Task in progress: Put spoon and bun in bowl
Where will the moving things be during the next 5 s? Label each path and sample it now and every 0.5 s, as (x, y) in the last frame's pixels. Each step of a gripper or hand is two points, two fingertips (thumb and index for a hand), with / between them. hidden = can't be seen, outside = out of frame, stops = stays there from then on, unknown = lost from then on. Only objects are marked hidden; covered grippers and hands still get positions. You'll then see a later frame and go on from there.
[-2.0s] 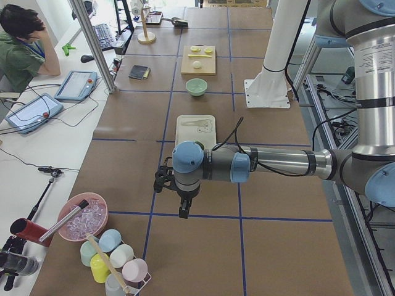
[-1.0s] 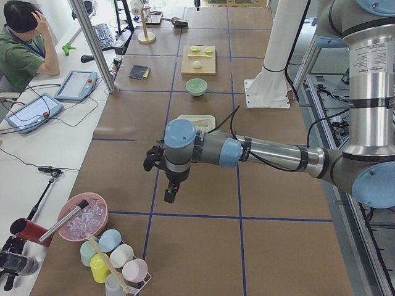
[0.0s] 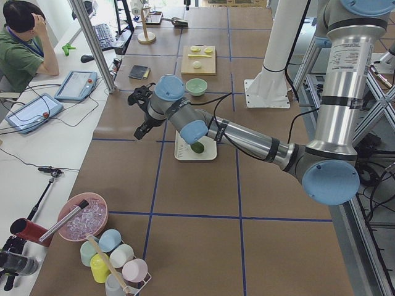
white spoon: hidden hidden (196, 123) (196, 123) (196, 123) (196, 123) (196, 123) (194, 112) (192, 91) (193, 86) (193, 88)
person's hand: (35, 24)/(32, 14) (35, 27)/(34, 20) (35, 29)/(34, 22) (36, 28)/(33, 20) (37, 27)/(33, 17) (37, 26)/(32, 15) (37, 26)/(32, 15) (36, 25)/(31, 15) stops
robot's left gripper: (145, 130)/(158, 116) (166, 122)/(175, 109) (182, 125)/(185, 113) (187, 127)/(188, 118) (188, 128)/(189, 120) (188, 127)/(189, 122) (189, 125)/(189, 123) (189, 119)/(189, 117) (187, 96)/(186, 94) (189, 87)/(188, 86) (193, 89)/(190, 81)

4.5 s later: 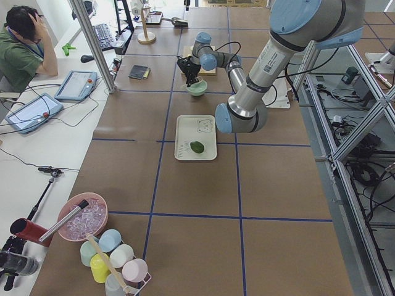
round white bun: hidden hidden hidden hidden (197, 64) (197, 64) (197, 64) (197, 64) (197, 65) (196, 68) (199, 81)
person's hand: (34, 24)/(29, 14) (34, 24)/(29, 14) (35, 24)/(29, 14) (38, 29)/(33, 22) (41, 31)/(36, 24) (42, 27)/(37, 18) (41, 27)/(35, 18) (37, 28)/(32, 21) (35, 30)/(29, 24) (43, 33)/(40, 27) (41, 32)/(39, 25)
robot's left gripper: (189, 87)/(188, 86) (193, 89)/(190, 81) (180, 94)/(184, 83) (146, 129)/(159, 119) (149, 201)/(164, 183) (177, 233)/(186, 210) (185, 238)/(192, 215) (192, 243)/(199, 219) stops
robot's right gripper: (188, 11)/(186, 6) (188, 11)/(186, 6) (188, 11)/(185, 6) (189, 24)/(185, 19) (193, 42)/(191, 36) (199, 51)/(196, 45) (200, 62)/(198, 56) (200, 66)/(198, 60) (200, 67)/(199, 64) (198, 70)/(198, 69) (199, 81)/(199, 80)

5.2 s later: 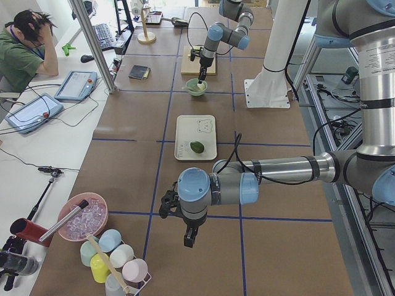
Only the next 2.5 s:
person's hand: (40, 31)/(38, 24) (36, 30)/(33, 20) (33, 30)/(29, 17) (31, 30)/(28, 17) (29, 30)/(26, 17) (27, 32)/(22, 21)
robot's left gripper: (191, 241)/(199, 218) (192, 240)/(199, 217) (192, 231)/(197, 207) (184, 220)/(190, 197) stops
robot's right gripper: (199, 84)/(199, 81) (196, 77)/(195, 69) (182, 51)/(180, 44) (182, 23)/(178, 17) (197, 11)/(195, 5) (201, 8)/(200, 2)

